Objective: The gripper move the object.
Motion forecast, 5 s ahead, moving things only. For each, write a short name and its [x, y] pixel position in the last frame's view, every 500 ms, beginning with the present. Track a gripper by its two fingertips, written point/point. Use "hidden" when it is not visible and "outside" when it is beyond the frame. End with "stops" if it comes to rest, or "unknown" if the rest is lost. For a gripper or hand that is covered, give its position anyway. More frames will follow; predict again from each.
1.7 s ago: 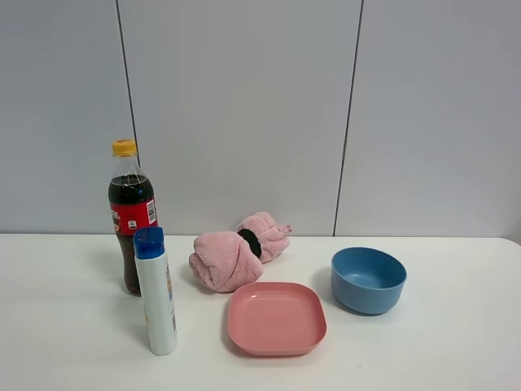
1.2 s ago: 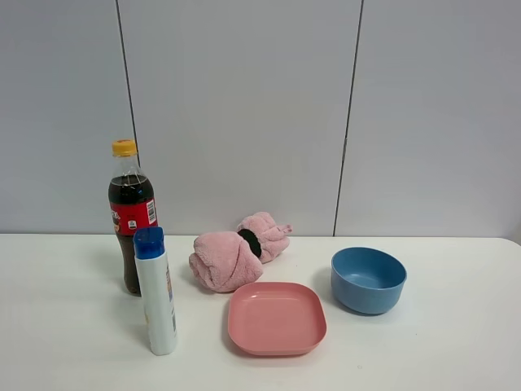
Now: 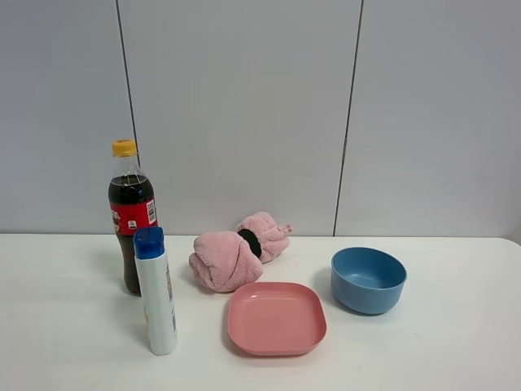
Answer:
black robot gripper: outside outside outside [392, 96]/[458, 99] [135, 116]/[233, 116] [86, 186]/[191, 174] [96, 229]/[194, 212] [91, 258]/[186, 238] [90, 284]/[182, 262] [101, 291]/[172, 275] [118, 288]/[161, 283]

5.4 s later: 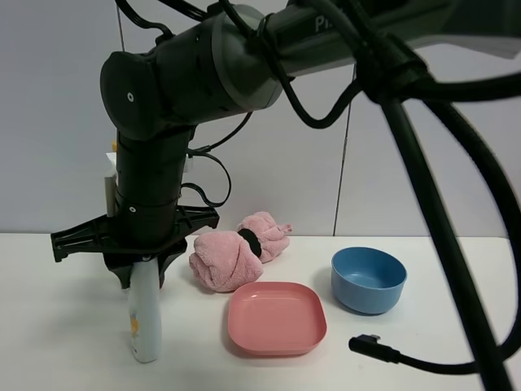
white shampoo bottle with blue cap: [144, 298] [155, 256] [234, 137] [345, 57] [423, 55] [404, 122] [385, 189] [374, 222] [373, 239] [374, 247] [374, 248]
black robot gripper: [125, 288]/[161, 285] [134, 244]/[171, 234] [212, 125]/[253, 110] [326, 41]/[368, 28] [406, 45]/[446, 37] [389, 110]/[424, 104] [371, 176]/[402, 170] [360, 208]/[389, 203] [360, 227]/[388, 223] [361, 236]/[389, 233] [360, 237]/[392, 233]

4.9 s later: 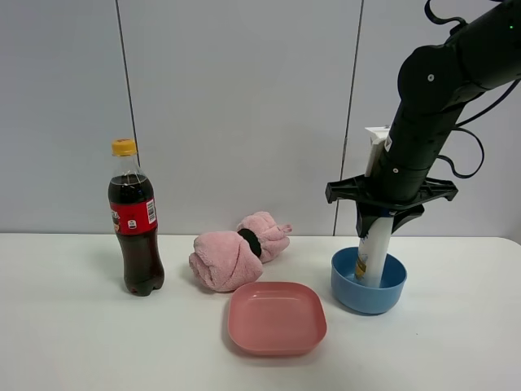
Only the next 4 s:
black robot gripper: [361, 237]/[391, 233] [353, 232]/[398, 230] [389, 166]/[446, 160] [426, 100]/[495, 90] outside outside outside outside outside

